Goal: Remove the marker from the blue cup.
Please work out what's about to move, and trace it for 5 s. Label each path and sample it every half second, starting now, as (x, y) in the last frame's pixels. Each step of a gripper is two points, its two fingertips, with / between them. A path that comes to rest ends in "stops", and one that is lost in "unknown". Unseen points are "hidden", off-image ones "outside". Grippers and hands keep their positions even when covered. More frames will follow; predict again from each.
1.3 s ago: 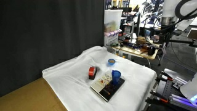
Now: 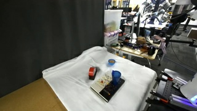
gripper: (172, 34)/(168, 39) (171, 36)/(167, 40) (157, 39)/(155, 42) (152, 39)/(150, 42) (152, 39)/(150, 42) (147, 43)/(146, 46) (140, 48)/(141, 51) (140, 48)/(141, 51) (141, 50)/(141, 53) (139, 57)/(142, 62) (135, 58)/(138, 63)

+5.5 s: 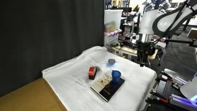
gripper: (138, 61)/(141, 66) (136, 64)/(140, 69) (124, 65)/(128, 71) (122, 67)/(126, 73) (120, 64)/(123, 70) (116, 66)/(119, 71) (114, 67)/(118, 73) (111, 66)/(114, 72) (113, 68)/(117, 74) (114, 69)/(118, 74) (112, 68)/(116, 74)

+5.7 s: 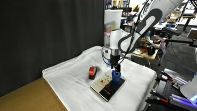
gripper: (112, 69)/(116, 74) (112, 69)/(116, 74) (111, 70)/(115, 76) (108, 71)/(112, 77) (109, 70)/(113, 76) (111, 70)/(115, 75) (111, 70)/(115, 76) (111, 72)/(114, 76) (112, 73)/(113, 75) stops

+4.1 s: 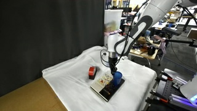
blue plastic cup: (117, 78) (117, 78) (116, 78) (115, 77) (114, 76) (114, 74) (114, 71) (114, 71) (113, 71) (111, 70) (107, 69)
grey marker with blue cap: (115, 79) (115, 79) (115, 78) (114, 77) (113, 76) (113, 74) (112, 72) (112, 72) (112, 71) (109, 69) (105, 66)
gripper: (112, 73)/(113, 75) (112, 73)/(113, 75) (112, 72)/(113, 73) (110, 70)/(111, 71) (110, 69)/(111, 70) (109, 67)/(110, 68) (108, 67)/(109, 68) (108, 67)/(109, 68) (108, 67)/(109, 68) (105, 64)/(105, 65) (102, 59)/(102, 60)

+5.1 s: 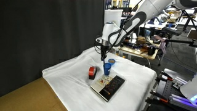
grey marker with blue cap: (105, 65) (105, 65) (103, 62) (101, 59) (100, 56) (99, 56) (100, 61) (100, 66) (105, 74) (112, 82) (116, 87)
gripper: (102, 59)/(102, 60) (102, 59)/(102, 60) (100, 56)/(101, 57) (98, 49)/(99, 50) (98, 49)/(99, 50) (95, 49)/(95, 50) (93, 52)/(93, 53) (96, 59)/(97, 60) (103, 67)/(105, 68) (110, 75)/(111, 76) (113, 82)/(114, 83)

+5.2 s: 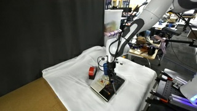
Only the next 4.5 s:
grey marker with blue cap: (114, 87) (113, 84) (113, 84) (113, 85) (112, 95) hidden hidden hidden hidden hidden
gripper: (110, 81)/(111, 82) (106, 81)/(107, 82) (105, 82)/(106, 82) (105, 82)/(106, 83) (104, 80)/(107, 83) stops

